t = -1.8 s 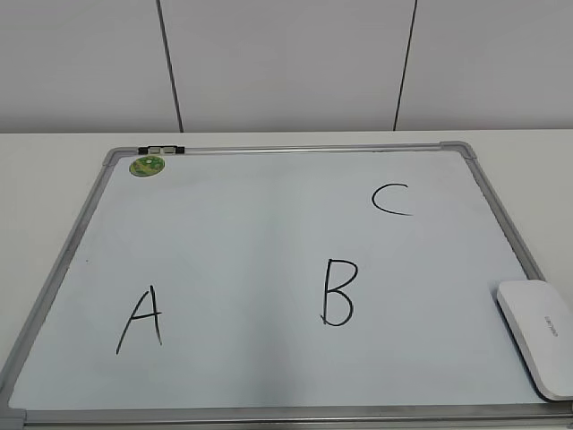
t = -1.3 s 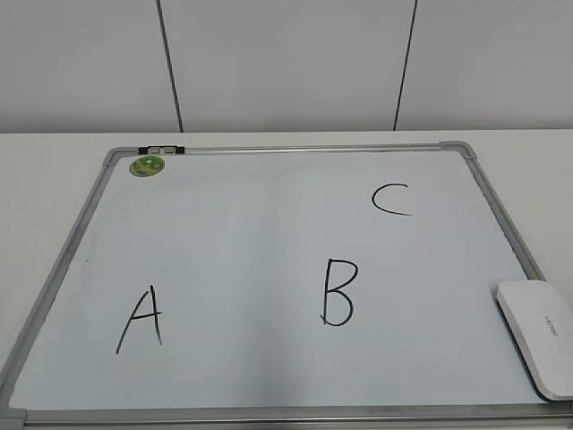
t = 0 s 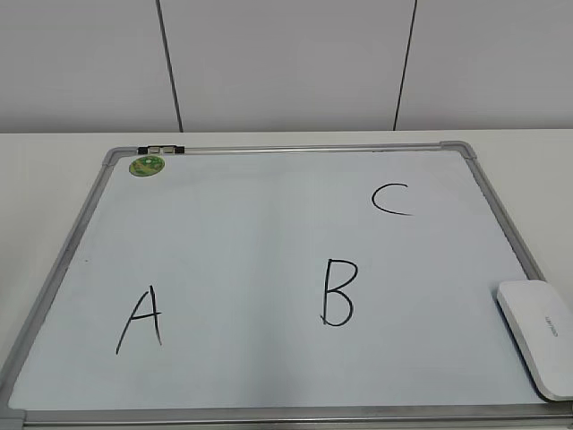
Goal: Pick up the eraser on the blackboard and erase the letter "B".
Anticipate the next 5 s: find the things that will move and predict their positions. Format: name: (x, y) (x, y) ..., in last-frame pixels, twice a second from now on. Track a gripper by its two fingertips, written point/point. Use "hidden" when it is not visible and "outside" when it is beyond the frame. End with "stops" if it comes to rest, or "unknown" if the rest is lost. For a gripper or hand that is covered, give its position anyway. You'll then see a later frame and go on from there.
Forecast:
robot's left gripper: outside outside/(16, 176) (31, 211)/(76, 210) (67, 223)/(90, 223) (76, 244)/(96, 244) (91, 245)/(93, 244) stops
robot's right gripper: outside outside outside outside outside outside outside outside outside (553, 318)/outside (531, 324)/outside

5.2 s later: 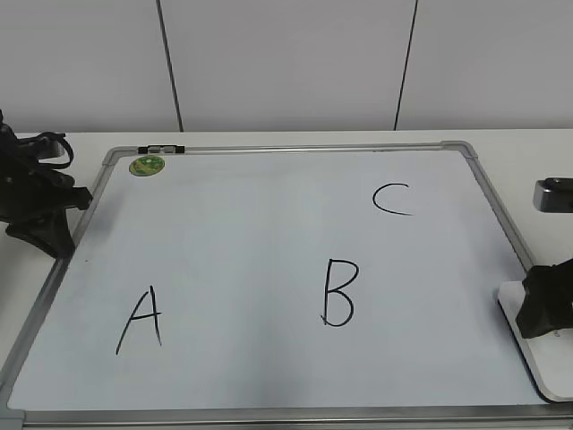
white board eraser: (544, 340) (544, 340) (544, 340) (545, 339) (546, 334) (515, 310) (422, 272) (394, 271) (371, 274) (322, 303) (289, 327)
robot's right gripper: (527, 331)/outside (522, 343)/outside (522, 343)/(571, 338) (523, 342)/(571, 338) (526, 331)/outside (502, 317)/(550, 307) (394, 272)/(437, 256) (361, 272)/(397, 253) (351, 279)/(384, 259) (298, 315)/(330, 287) (267, 345)/(298, 309)

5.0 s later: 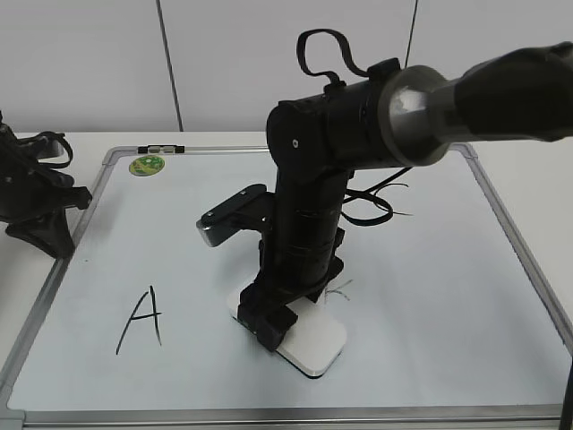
white board eraser: (287, 328) (304, 318) (349, 283) (388, 228) (460, 186) (527, 179) (525, 196) (511, 215) (504, 223) (498, 231) (497, 232)
robot's left gripper: (93, 245)/(94, 245) (92, 245)/(93, 245) (92, 245)/(93, 245) (92, 245)/(92, 245) (92, 245)/(93, 245) (92, 245)/(93, 245) (92, 245)/(93, 245) (92, 245)/(93, 245) (92, 245)/(93, 245) (92, 245)/(93, 245) (86, 194)/(107, 192)
robot's right gripper: (267, 345)/(297, 309) (285, 326)/(318, 295) (334, 288)/(368, 267) (369, 258)/(403, 239) (422, 186)/(463, 170) (518, 176)/(566, 174) (501, 192)/(546, 192) (478, 222)/(520, 222) (473, 229)/(515, 229) (471, 195)/(517, 195) (476, 130)/(523, 129)

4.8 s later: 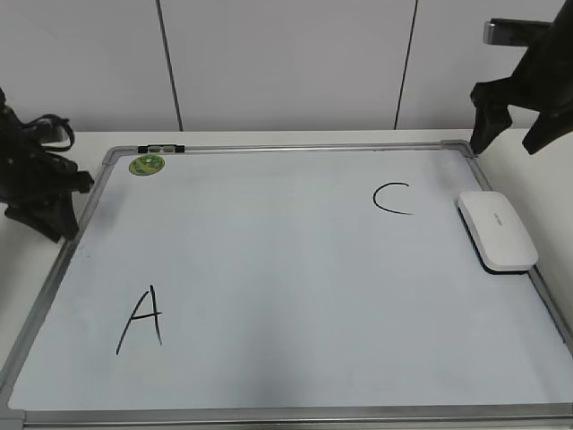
robot's left gripper: (90, 229)/(100, 228) (72, 126)/(102, 123) outside outside outside outside outside outside outside outside outside
robot's right gripper: (476, 150)/(523, 149) (492, 72)/(541, 71) outside outside outside outside outside outside outside outside outside

